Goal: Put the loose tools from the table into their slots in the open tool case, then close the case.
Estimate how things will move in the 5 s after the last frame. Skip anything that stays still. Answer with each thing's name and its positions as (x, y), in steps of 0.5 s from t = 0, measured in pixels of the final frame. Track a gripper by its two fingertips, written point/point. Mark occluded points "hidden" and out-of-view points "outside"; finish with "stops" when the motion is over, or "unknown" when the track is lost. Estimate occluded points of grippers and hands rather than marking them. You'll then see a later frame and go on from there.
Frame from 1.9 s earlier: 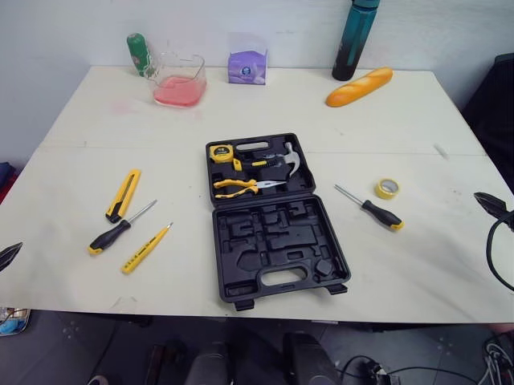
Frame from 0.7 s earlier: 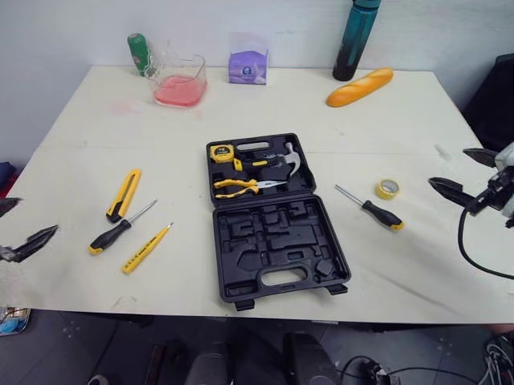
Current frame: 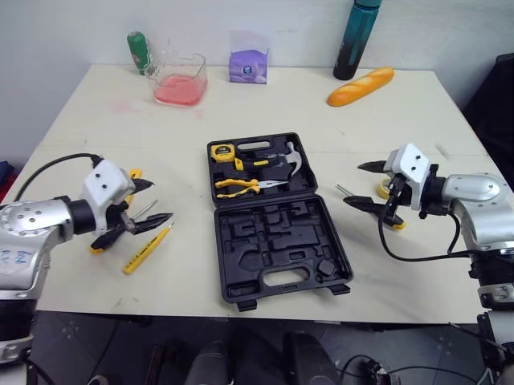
black tool case: (273, 218) (273, 218) (277, 218) (279, 220) (278, 228) (278, 236) stops
left gripper: (154, 184)/(173, 213) (196, 205)/(197, 209) (212, 205)/(212, 209) (222, 205)/(222, 209) (225, 208)/(225, 212) (221, 211)/(221, 215) (203, 210)/(204, 214) (112, 197)/(125, 210) outside outside outside
right gripper: (357, 167)/(343, 200) (341, 188)/(341, 192) (328, 191)/(328, 195) (323, 198)/(323, 203) (327, 212)/(327, 217) (333, 218)/(333, 223) (342, 212)/(341, 216) (438, 184)/(426, 201) (511, 205)/(475, 229) (486, 198)/(452, 225) (435, 197)/(412, 233)

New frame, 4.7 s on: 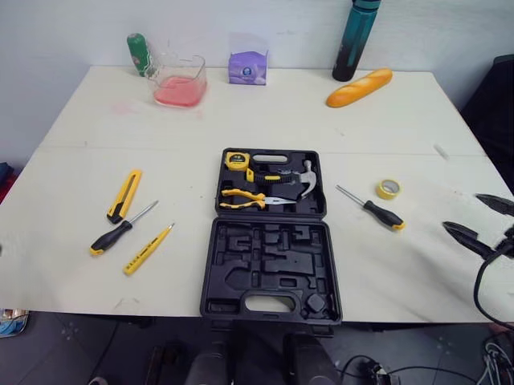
black and yellow screwdriver: (122, 229) (122, 229) (122, 229) (141, 218) (165, 205) (190, 191) (217, 205) (244, 219) (263, 229) stops
black and yellow screwdriver: (377, 212) (380, 212) (383, 213) (384, 213) (384, 213) (384, 213) (387, 215) (389, 216) stops
yellow voltage tester pen: (148, 250) (150, 249) (153, 247) (153, 247) (153, 247) (153, 247) (156, 245) (159, 243) stops
left gripper: outside outside (96, 221)/(116, 247) (118, 213)/(134, 236) (146, 202)/(156, 223) (174, 191)/(179, 209) (203, 203)/(205, 218) (231, 216)/(231, 227) (251, 224)/(249, 233) (260, 211)/(255, 222) (269, 199)/(262, 211)
right gripper: (475, 195)/(443, 223) (408, 199)/(391, 239) (341, 202)/(340, 256) (335, 202)/(334, 256) (345, 202)/(341, 252) (355, 201)/(347, 249) (363, 207)/(354, 253) (372, 213)/(360, 257) (377, 217)/(363, 261) stops

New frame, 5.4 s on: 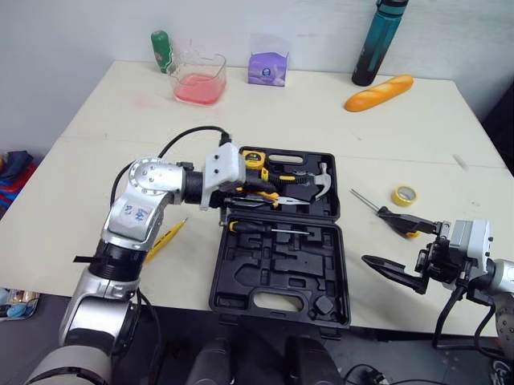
yellow voltage tester pen: (161, 242) hidden hidden hidden hidden (160, 250) (160, 250) (154, 252) stops
left gripper: (276, 189)/(267, 202) (266, 221)/(266, 225) (267, 222)/(267, 226) (264, 229)/(264, 233) (274, 232)/(274, 236) (233, 186)/(238, 197) (72, 205)/(105, 227) (14, 253)/(58, 260) (81, 200)/(117, 221) (192, 201)/(206, 241) (219, 212)/(228, 255)
right gripper: (377, 214)/(361, 257) (377, 212)/(362, 253) (377, 212)/(362, 253) (377, 212)/(361, 253) (380, 217)/(364, 257) (409, 214)/(387, 250) (506, 222)/(464, 241) (512, 245)/(497, 266) (512, 221)/(469, 238) (449, 205)/(419, 227) (424, 211)/(400, 232)

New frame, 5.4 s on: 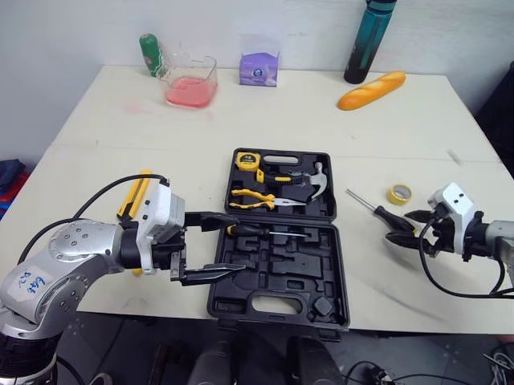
black and yellow screwdriver: (385, 217) (383, 217) (381, 210) (339, 216) (311, 235) (295, 246) stops
left gripper: (240, 221)/(246, 267) (239, 221)/(245, 267) (240, 215)/(245, 265) (212, 217)/(218, 263) (205, 225)/(212, 270) (201, 230)/(208, 273) (200, 230)/(209, 273) (200, 229)/(208, 272) (202, 225)/(211, 268) stops
right gripper: (404, 215)/(385, 236) (395, 221)/(384, 232) (393, 213)/(383, 225) (349, 211)/(345, 229) (322, 229)/(322, 243) (306, 240)/(309, 251) (304, 239)/(307, 254) (305, 228)/(310, 262) (308, 217)/(310, 255) (300, 226)/(301, 252) (291, 234)/(292, 249)

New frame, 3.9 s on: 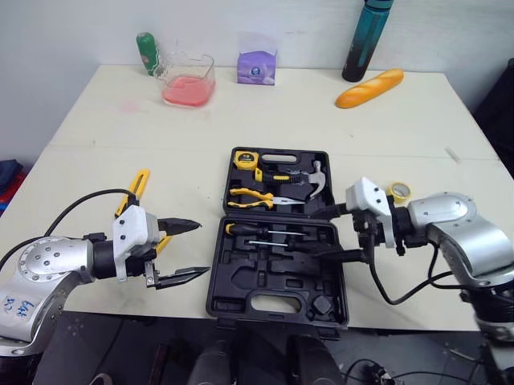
left gripper: (202, 225)/(210, 268) (203, 226)/(211, 268) (204, 226)/(213, 268) (205, 226)/(214, 269) (205, 226)/(214, 269) (147, 215)/(165, 252) (70, 220)/(99, 246) (5, 244)/(43, 260) (29, 240)/(67, 257) (92, 241)/(121, 261) (124, 239)/(150, 259)
right gripper: (310, 215)/(312, 256) (301, 224)/(302, 253) (293, 233)/(293, 250) (284, 241)/(284, 247) (282, 242)/(282, 248) (352, 211)/(341, 232) (441, 199)/(419, 230) (507, 221)/(478, 247) (474, 204)/(443, 229) (383, 189)/(373, 231) (351, 209)/(349, 257)

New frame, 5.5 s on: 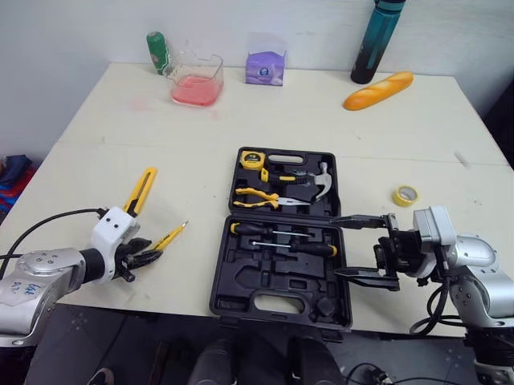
yellow voltage tester pen: (161, 245) (169, 239) (226, 221) (239, 232) (252, 243) (261, 251) stops
left gripper: (152, 241)/(162, 252) (163, 238)/(171, 246) (214, 218)/(216, 233) (227, 229)/(227, 241) (240, 239)/(238, 250) (249, 246)/(246, 256) (253, 244)/(250, 257) (262, 236)/(256, 256) (275, 229)/(264, 253) (270, 236)/(262, 252) (264, 243)/(261, 252)
right gripper: (329, 221)/(333, 271) (330, 222)/(333, 271) (354, 222)/(353, 268) (358, 226)/(356, 272) (362, 229)/(360, 276) (364, 233)/(361, 280) (363, 236)/(360, 283) (363, 236)/(360, 283) (361, 235)/(357, 282) (361, 232)/(356, 278) (361, 229)/(356, 275)

